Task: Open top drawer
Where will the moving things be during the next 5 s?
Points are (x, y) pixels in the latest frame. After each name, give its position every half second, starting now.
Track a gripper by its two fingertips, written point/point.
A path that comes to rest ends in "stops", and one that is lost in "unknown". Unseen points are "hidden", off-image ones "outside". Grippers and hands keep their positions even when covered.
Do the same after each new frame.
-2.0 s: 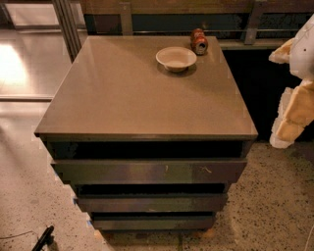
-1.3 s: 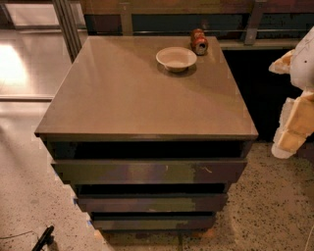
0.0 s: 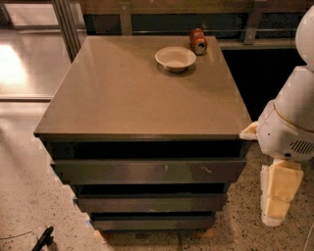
robot gripper: (240, 136)/(271, 223) (235, 143)/(260, 222) (229, 150)/(249, 222) (223, 158)/(244, 229) (210, 179)/(225, 242) (210, 174)/(223, 237) (210, 159)/(218, 224) (207, 158)/(215, 221) (200, 153)/(205, 212) (195, 150)/(198, 206) (193, 151)/(195, 207)

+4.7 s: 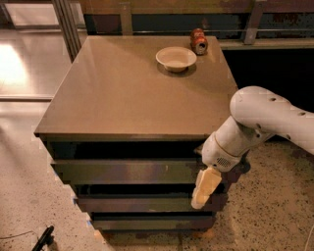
grey drawer: (149, 163) (149, 163) (149, 164) (149, 169) (148, 177) (148, 178) (148, 186) (148, 194) (148, 197) (147, 200) (147, 204)
robot gripper: (194, 150)/(197, 206) (192, 152)/(194, 207) (193, 154)/(194, 210) (195, 159)/(197, 215) (199, 167)/(205, 225) (206, 172)/(216, 237) (216, 182)/(229, 246) (225, 193)/(240, 249) (230, 199)/(249, 249) (235, 204)/(258, 249) (239, 210)/(267, 249)

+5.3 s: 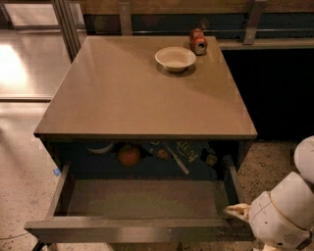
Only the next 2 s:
robot gripper: (224, 211)/(256, 249) (210, 212)/(243, 249) (213, 206)/(244, 249) (214, 206)/(242, 249) (214, 207)/(241, 249)

